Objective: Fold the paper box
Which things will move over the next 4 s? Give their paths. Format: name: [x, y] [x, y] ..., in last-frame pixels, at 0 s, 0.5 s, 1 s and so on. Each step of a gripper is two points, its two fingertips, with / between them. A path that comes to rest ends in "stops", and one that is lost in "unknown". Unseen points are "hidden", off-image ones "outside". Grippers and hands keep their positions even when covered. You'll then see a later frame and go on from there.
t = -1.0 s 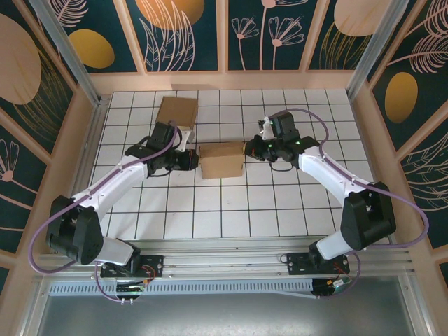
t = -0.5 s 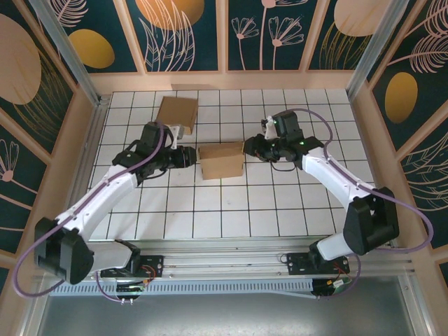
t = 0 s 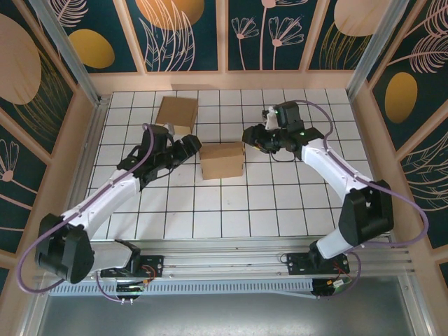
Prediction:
brown cardboard box: [222, 162] [222, 163] [223, 171] [226, 195] [224, 191] [228, 145] [230, 118] stops
robot's left gripper: [186, 153]/[199, 143] [196, 158]/[200, 154] [198, 170]/[202, 167] [189, 188]/[203, 181] [204, 194]/[209, 191] [213, 139]/[218, 137] [212, 119]/[222, 113] [155, 122]/[179, 116] [107, 175]/[132, 166]
robot's right gripper: [242, 139]/[249, 143] [241, 152]/[244, 153] [244, 169]/[246, 170] [249, 178]/[258, 183] [240, 194]/[244, 196] [247, 140]/[249, 142] [244, 113]/[250, 118] [287, 122]/[303, 128] [303, 158]/[325, 162]

